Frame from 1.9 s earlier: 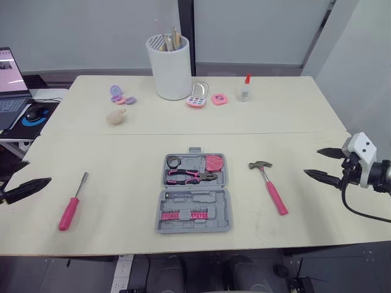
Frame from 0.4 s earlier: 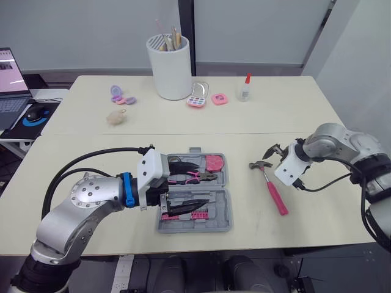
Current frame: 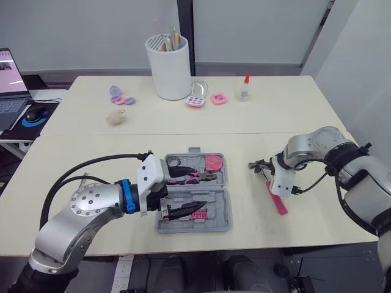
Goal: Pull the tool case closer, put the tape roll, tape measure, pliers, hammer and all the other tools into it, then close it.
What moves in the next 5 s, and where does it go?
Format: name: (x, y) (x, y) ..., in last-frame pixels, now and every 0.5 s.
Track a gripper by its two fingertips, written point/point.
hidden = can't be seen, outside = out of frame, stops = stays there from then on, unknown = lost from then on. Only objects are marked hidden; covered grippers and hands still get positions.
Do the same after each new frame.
pink-handled hammer: (271, 187) (271, 187) (274, 187) (271, 185) (268, 184) (268, 184) (268, 184) (268, 184) (268, 183) (239, 192) (203, 202)
left gripper: (199, 172)/(207, 202) (197, 173)/(203, 206) (199, 173)/(205, 207) (199, 172)/(206, 206) (200, 172)/(207, 206) (201, 171)/(209, 205) (202, 170)/(210, 203) (200, 169)/(209, 203) (194, 168)/(203, 202) (169, 180)/(174, 215) (140, 194)/(139, 233)
right gripper: (255, 171)/(269, 180) (261, 176)/(268, 179) (272, 178)/(279, 181) (273, 183)/(273, 186) (273, 187)/(268, 191) (273, 187)/(266, 190) (272, 187)/(265, 188) (273, 191)/(266, 193) (277, 187)/(272, 191) (253, 192)/(250, 197) (221, 198)/(221, 205)

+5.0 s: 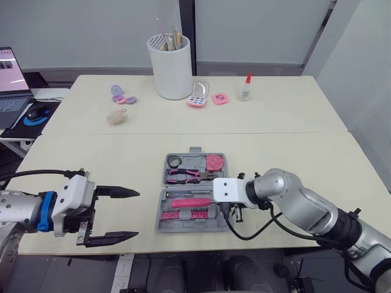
pink-handled hammer: (203, 202) (197, 201) (192, 204) stops
left gripper: (140, 194)/(139, 233) (136, 191)/(134, 229) (133, 197)/(129, 236) (131, 199)/(128, 238) (132, 199)/(129, 238) (133, 199)/(130, 237) (134, 198)/(132, 236) (128, 192)/(129, 226) (60, 181)/(71, 203) (10, 181)/(29, 196) (0, 185)/(22, 200)
right gripper: (221, 198)/(221, 205) (211, 198)/(211, 204) (206, 200)/(206, 207) (205, 201)/(205, 207) (200, 203)/(200, 208) (192, 205)/(192, 208) (191, 205)/(190, 208) (201, 189)/(201, 195) (260, 159)/(257, 177) (295, 148)/(289, 172) (295, 143)/(288, 167)

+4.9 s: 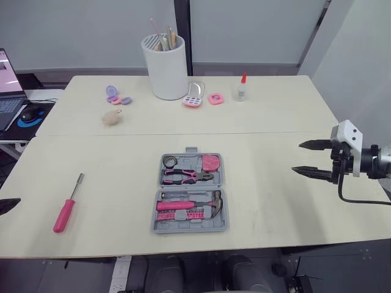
pink-handled screwdriver: (68, 205) (68, 205) (68, 205) (68, 205) (68, 205) (68, 205) (68, 204) (82, 188) (159, 204) (195, 228) (190, 223)
left gripper: (0, 184)/(21, 199) (2, 192)/(25, 204) (35, 252)/(66, 258) (23, 222)/(59, 221) (55, 203)/(84, 200) (62, 202)/(88, 200) (63, 203)/(77, 202) (79, 185)/(90, 189) (153, 200)/(156, 211) (188, 225)/(189, 234) (185, 220)/(186, 228)
right gripper: (299, 145)/(291, 168) (279, 136)/(272, 160) (201, 121)/(204, 159) (195, 124)/(198, 163) (206, 123)/(204, 159) (209, 123)/(207, 160) (209, 125)/(206, 161) (214, 130)/(213, 166) (223, 150)/(223, 184) (235, 180)/(239, 215) (235, 184)/(239, 220)

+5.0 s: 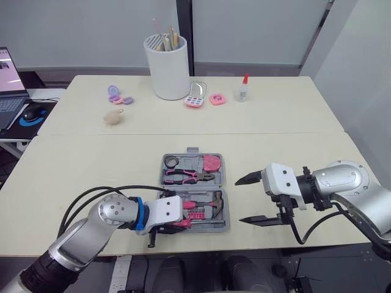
pink-handled hammer: (191, 204) (191, 204) (191, 204) (191, 204) (191, 204) (191, 204) (192, 205) (195, 206) (200, 213) (201, 219) (201, 219)
pink-handled screwdriver: (190, 223) (191, 225) (190, 224) (189, 224) (189, 225) (189, 225) (190, 225) (193, 226) (199, 234) (200, 240) (200, 240)
grey tool case: (192, 192) (192, 192) (192, 192) (192, 192) (192, 192) (192, 192) (192, 192) (196, 194) (201, 200) (202, 205) (202, 205)
left gripper: (185, 220)/(186, 228) (188, 222)/(189, 231) (189, 206)/(189, 228) (188, 215)/(188, 223) (189, 220)/(189, 223) (162, 186)/(163, 189) (155, 188)/(157, 191) (166, 188)/(168, 190) (170, 194)/(172, 196) (171, 199)/(173, 201) (167, 198)/(168, 200)
right gripper: (235, 184)/(239, 220) (235, 186)/(239, 222) (233, 184)/(237, 221) (233, 181)/(237, 217) (233, 180)/(236, 215) (244, 173)/(243, 189) (231, 185)/(231, 188) (224, 187)/(224, 190) (229, 192)/(229, 194) (230, 197)/(230, 200) (234, 195)/(234, 198)

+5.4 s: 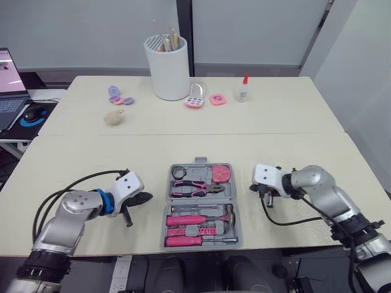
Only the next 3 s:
left gripper: (152, 194)/(153, 197) (173, 212)/(174, 215) (195, 230)/(195, 233) (195, 230)/(195, 233) (192, 231)/(193, 234) (183, 233)/(183, 236) (173, 234)/(173, 237)
right gripper: (250, 186)/(250, 189) (242, 176)/(242, 178) (234, 165)/(234, 167) (219, 172)/(219, 174) (213, 161)/(216, 164) (212, 160)/(214, 163) (211, 158)/(213, 161)

